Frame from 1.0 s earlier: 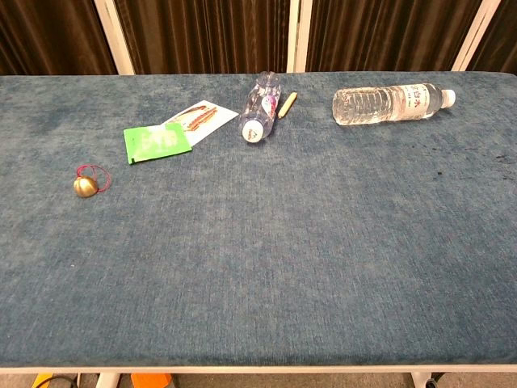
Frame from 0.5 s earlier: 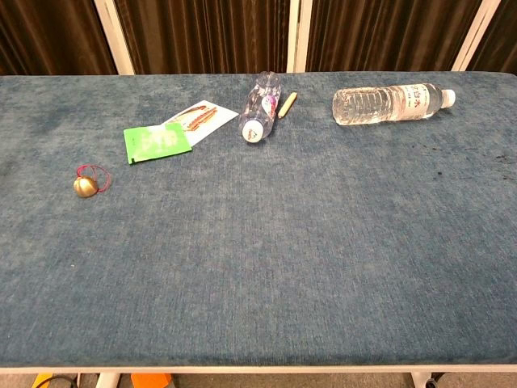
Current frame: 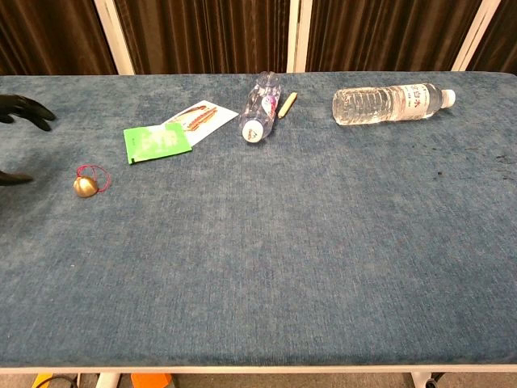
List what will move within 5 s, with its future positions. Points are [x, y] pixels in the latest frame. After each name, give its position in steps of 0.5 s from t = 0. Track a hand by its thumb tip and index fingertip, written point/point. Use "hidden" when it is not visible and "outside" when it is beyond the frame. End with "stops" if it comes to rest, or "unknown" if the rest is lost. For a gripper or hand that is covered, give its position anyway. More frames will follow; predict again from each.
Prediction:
golden bell with red string: [87, 184] [87, 184] [87, 184] [88, 184] [88, 184] [87, 184] [87, 182] [80, 166] [64, 145] [68, 146] [70, 134]
left robot hand: [32, 179]/[50, 130] [66, 189]/[83, 152] [78, 185]/[91, 161] [79, 181]/[86, 169] [81, 181]/[82, 173] [82, 178]/[82, 174] [81, 175]/[81, 171] [73, 160]/[73, 156] [57, 139]/[57, 135] [60, 139]/[60, 135] [60, 127]/[59, 123]

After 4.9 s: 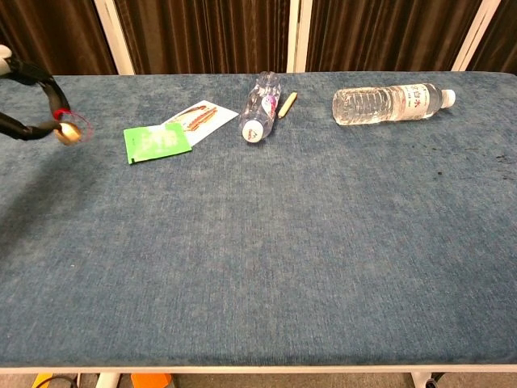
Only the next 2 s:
golden bell with red string: [69, 131] [70, 145] [72, 165] [69, 175] [73, 179]
left robot hand: [59, 124]/[59, 120] [62, 139]/[61, 134] [62, 159]/[62, 155] [63, 171]/[63, 167] [63, 167]/[75, 160]

